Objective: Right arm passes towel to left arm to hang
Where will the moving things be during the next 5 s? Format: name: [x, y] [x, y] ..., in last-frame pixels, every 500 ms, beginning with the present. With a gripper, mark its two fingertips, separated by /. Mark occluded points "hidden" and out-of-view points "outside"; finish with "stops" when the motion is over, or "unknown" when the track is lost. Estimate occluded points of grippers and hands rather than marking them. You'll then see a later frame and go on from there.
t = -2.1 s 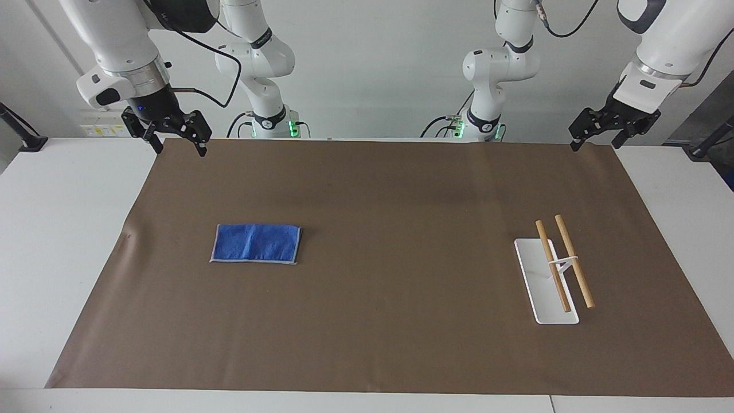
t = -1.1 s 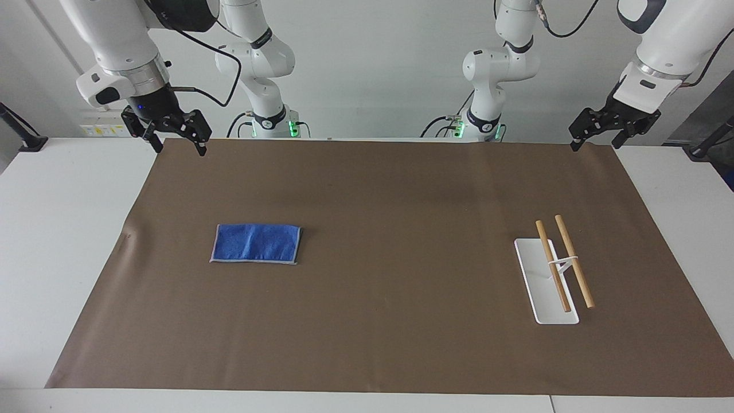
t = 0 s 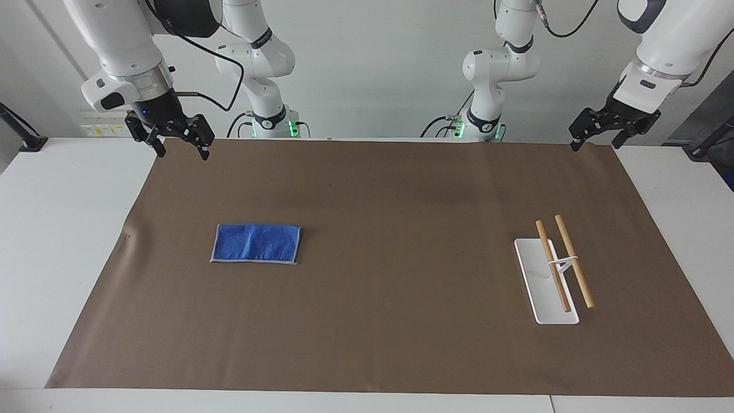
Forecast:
blue towel: [256, 243] [256, 243] [256, 243] [256, 243] [256, 243] [256, 246] [259, 250] [283, 246] [348, 225] [404, 198] [438, 181]
robot's left gripper: [576, 148]/[615, 145] [576, 148]/[615, 145] [576, 148]/[615, 145] [576, 148]/[615, 145] [576, 148]/[615, 145] [576, 148]/[615, 145] [576, 148]/[615, 145] [576, 148]/[615, 145] [576, 148]/[615, 145] [574, 147]/[612, 144] [543, 152]/[577, 156]
robot's right gripper: [164, 155]/[204, 157] [186, 188]/[224, 190] [223, 233]/[257, 232] [233, 244]/[264, 242] [236, 248]/[267, 245] [244, 250]/[261, 248] [253, 248]/[254, 248] [277, 237]/[278, 236] [342, 217]/[343, 217] [397, 189]/[398, 188] [429, 171]/[430, 170]

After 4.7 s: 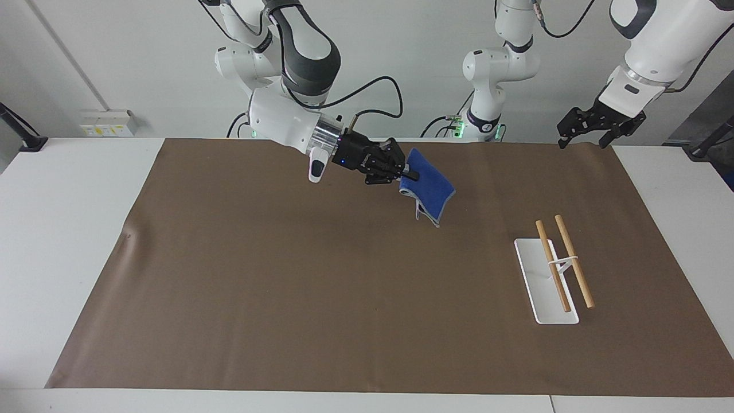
blue towel: [427, 186] [447, 178] [445, 179] [446, 178] [447, 177] [448, 177] [455, 182] [487, 204] [508, 218] [528, 237] [544, 249]
robot's left gripper: [563, 146]/[601, 145] [526, 157]/[555, 163] [506, 165]/[518, 163] [463, 178]/[463, 175] [447, 188]/[446, 185] [450, 193]/[449, 192] [459, 196]/[459, 196] [487, 205]/[487, 205] [509, 214]/[509, 213] [537, 244]/[536, 244] [565, 255]/[564, 255]
robot's right gripper: [416, 179]/[417, 178] [436, 169]/[436, 168] [434, 171]/[435, 170] [437, 169]/[438, 168] [438, 168]/[439, 167] [440, 167]/[440, 166] [437, 170]/[439, 168] [406, 200]/[428, 178] [340, 236]/[372, 216] [302, 236]/[339, 227] [236, 206]/[275, 208]

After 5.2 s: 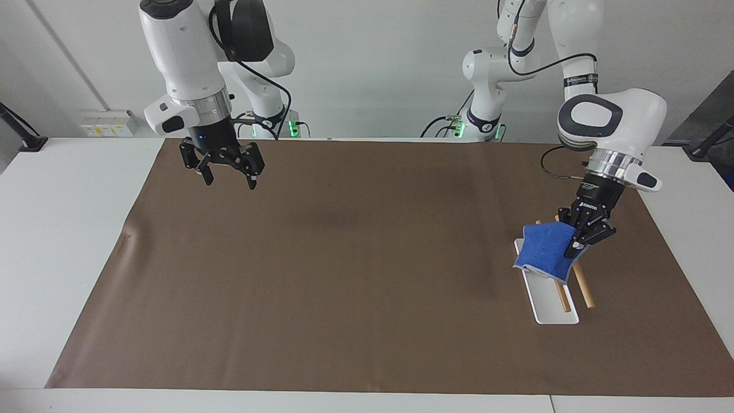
blue towel: [549, 251] [557, 260] [566, 273] [572, 276] [572, 274] [568, 271] [569, 268] [567, 270] [563, 271] [564, 273] [558, 274]
robot's left gripper: [570, 257]/[569, 257] [583, 265]/[582, 265] [595, 280]/[594, 279] [605, 283]/[604, 283] [612, 280]/[611, 280] [607, 274]/[607, 274] [611, 271]/[609, 270] [627, 273]/[601, 263] [638, 271]/[596, 257] [650, 269]/[610, 254] [657, 267]/[623, 249]
robot's right gripper: [212, 183]/[252, 187] [177, 146]/[216, 154] [177, 146]/[217, 153] [151, 145]/[191, 150] [157, 144]/[197, 148] stops

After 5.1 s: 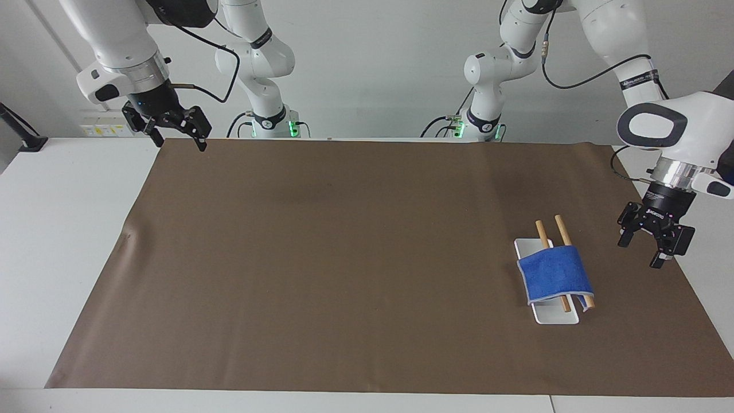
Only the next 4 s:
robot's left gripper: [656, 266]/[626, 246] [621, 258]/[612, 237] [547, 239]/[554, 220] [537, 220]/[565, 209] [556, 197]/[595, 194] [560, 176]/[601, 175] [557, 170]/[597, 168] stops

